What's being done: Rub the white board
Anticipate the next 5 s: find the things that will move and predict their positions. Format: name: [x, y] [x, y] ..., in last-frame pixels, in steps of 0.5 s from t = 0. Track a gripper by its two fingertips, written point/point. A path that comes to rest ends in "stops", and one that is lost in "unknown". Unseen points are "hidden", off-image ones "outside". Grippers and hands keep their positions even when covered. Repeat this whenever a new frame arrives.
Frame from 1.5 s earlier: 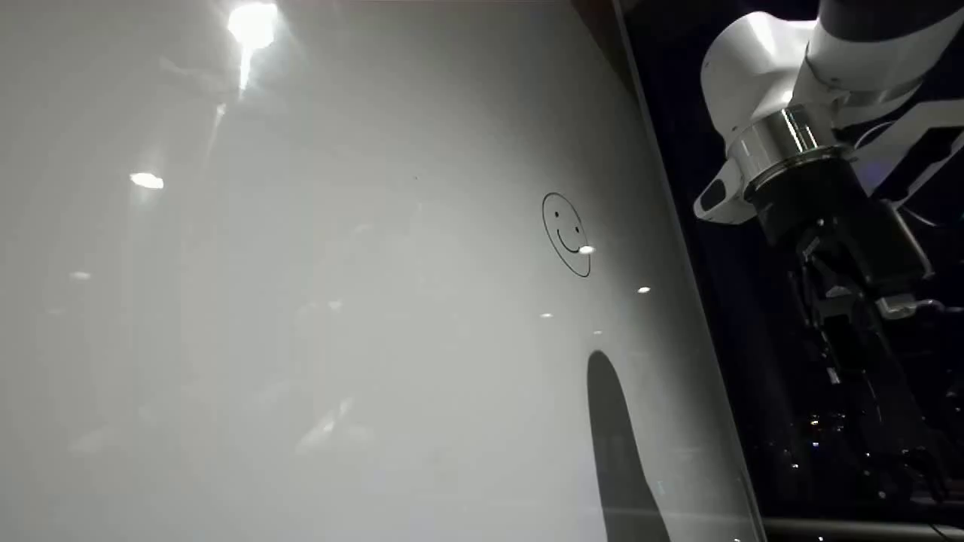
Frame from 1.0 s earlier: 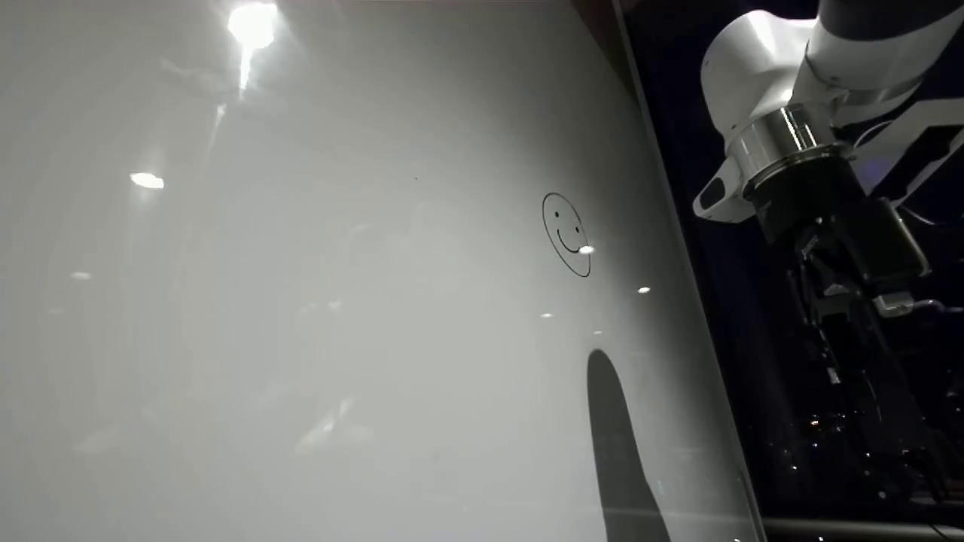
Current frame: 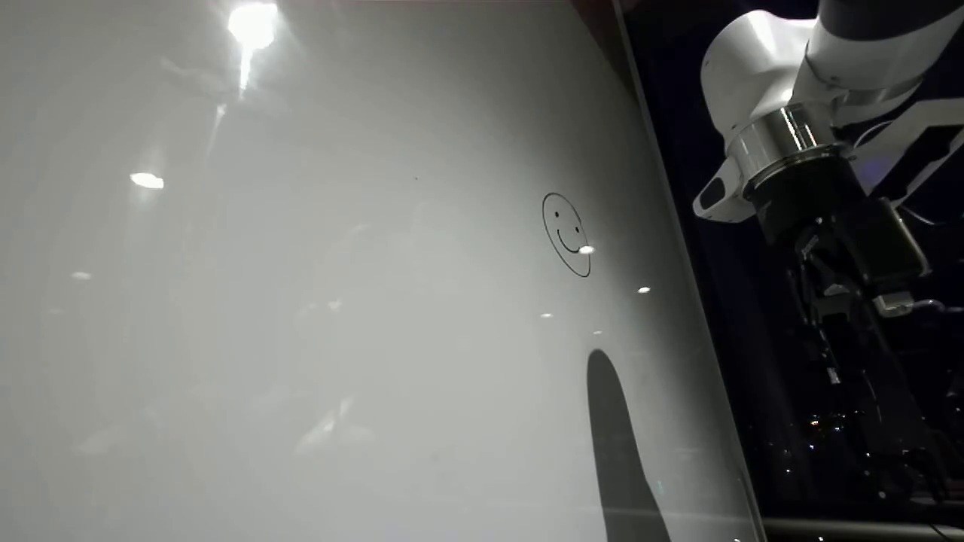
gripper: [853, 366]/[903, 353] [853, 366]/[903, 353] [853, 366]/[903, 353] [853, 366]/[903, 353] [853, 366]/[903, 353] [853, 366]/[903, 353] [853, 366]/[903, 353] [853, 366]/[903, 353] [853, 366]/[903, 353] [859, 374]/[911, 362] [849, 408]/[890, 408]

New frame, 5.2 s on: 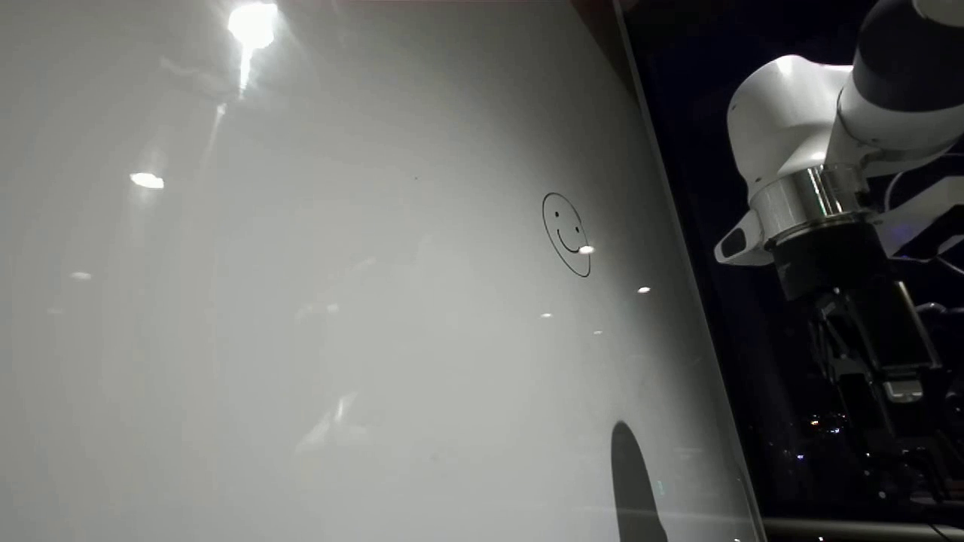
gripper: [868, 428]/[911, 437] [911, 491]/outside outside outside outside outside outside outside outside outside outside

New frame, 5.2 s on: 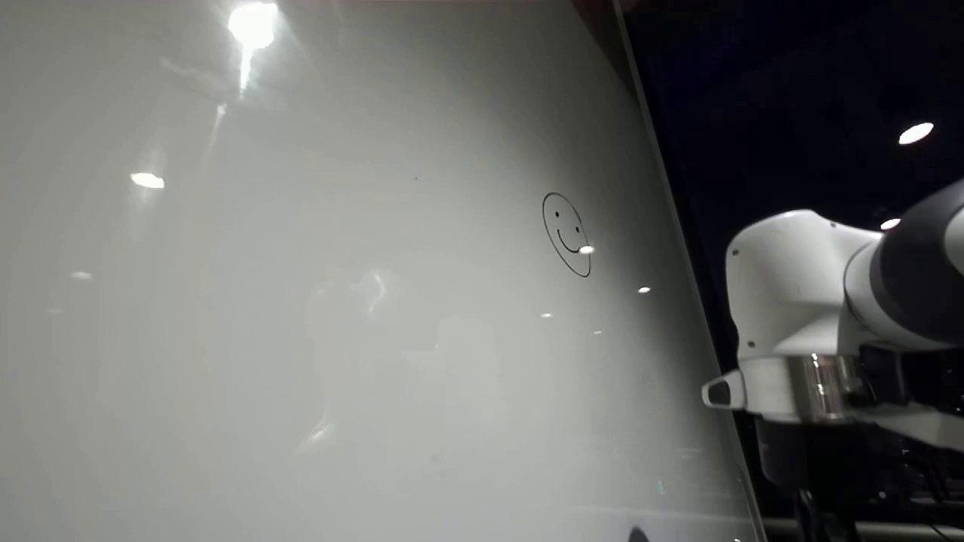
dark whiteboard eraser: hidden [693, 410] [660, 355] [626, 298] [621, 258] [615, 218] [608, 201] [600, 259] [609, 294] [583, 258] [560, 221]
gripper: outside [686, 403]/[678, 405] [629, 316]/[615, 310] [621, 290]/[606, 280] [616, 259]/[601, 249] [615, 224]/[600, 213] [610, 193]/[594, 181] [612, 251]/[597, 243] [626, 289]/[610, 284] [607, 268]/[590, 258] [576, 210]/[558, 193]

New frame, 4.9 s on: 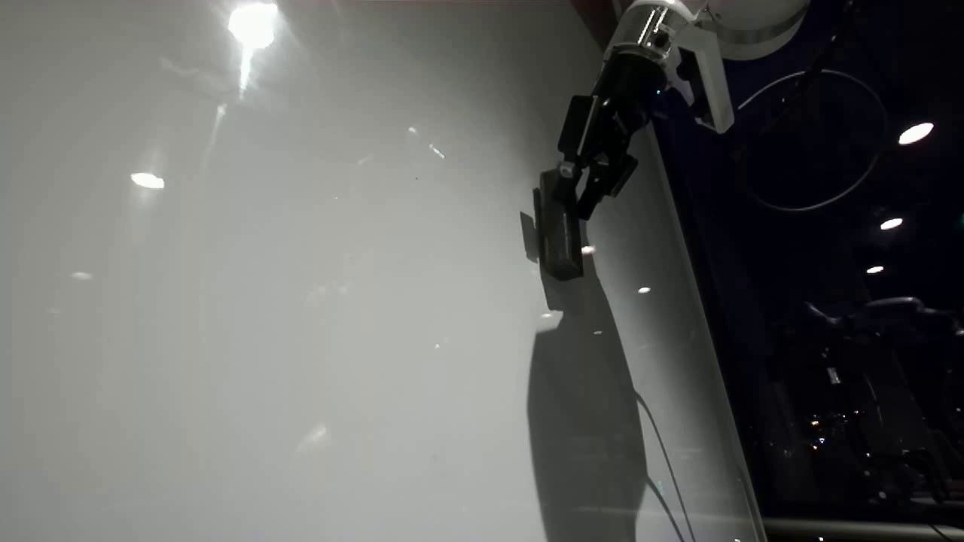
dark whiteboard eraser: [560, 224] [560, 213] [552, 211] [544, 209] [536, 209] [541, 224] [569, 269] [595, 308] [613, 325] [660, 360] [750, 427]
gripper: [580, 218]/[562, 202] [576, 206]/[558, 189] [596, 219]/[579, 206] [591, 218]/[574, 205] [553, 201]/[533, 182] [557, 211]/[536, 195] [590, 262]/[571, 254] [610, 293]/[592, 290] [626, 308]/[610, 307] [658, 338]/[646, 342] [740, 386]/[734, 396]

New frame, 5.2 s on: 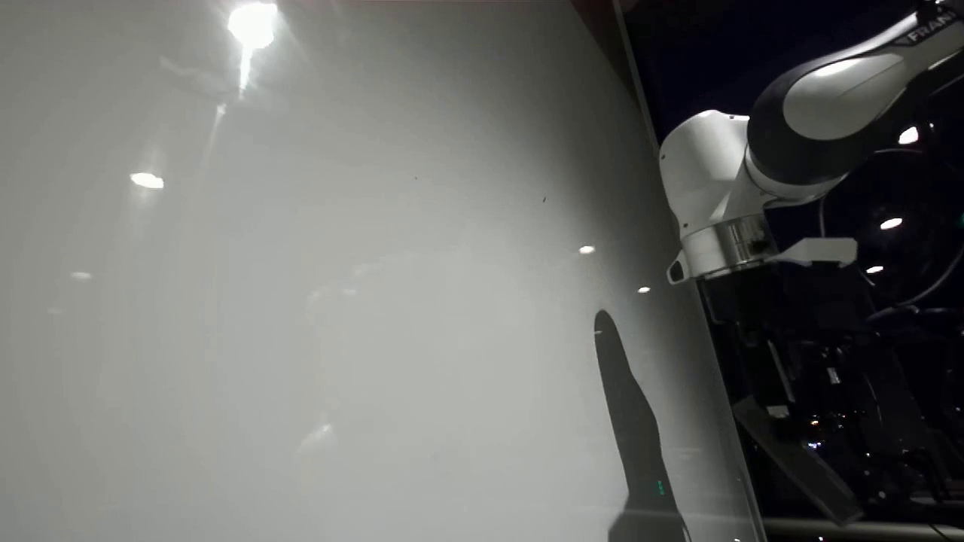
gripper: [789, 424]/[788, 438] outside outside outside outside outside outside outside outside outside outside

